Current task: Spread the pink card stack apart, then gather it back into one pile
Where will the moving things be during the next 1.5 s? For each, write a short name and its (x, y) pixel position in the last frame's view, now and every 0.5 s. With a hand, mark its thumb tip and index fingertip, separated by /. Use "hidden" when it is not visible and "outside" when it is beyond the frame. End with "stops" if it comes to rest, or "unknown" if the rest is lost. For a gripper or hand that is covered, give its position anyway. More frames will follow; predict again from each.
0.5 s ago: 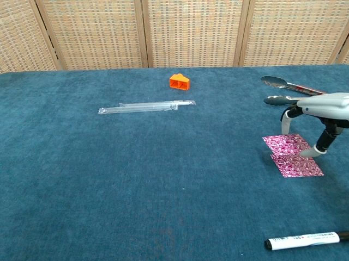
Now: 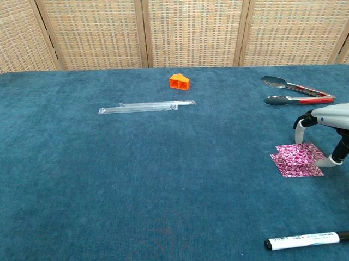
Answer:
pink patterned card: (301, 154) (297, 164) stops
robot hand: (316, 164)/(298, 143) (318, 165)/(298, 144) (321, 145)/(302, 119) outside

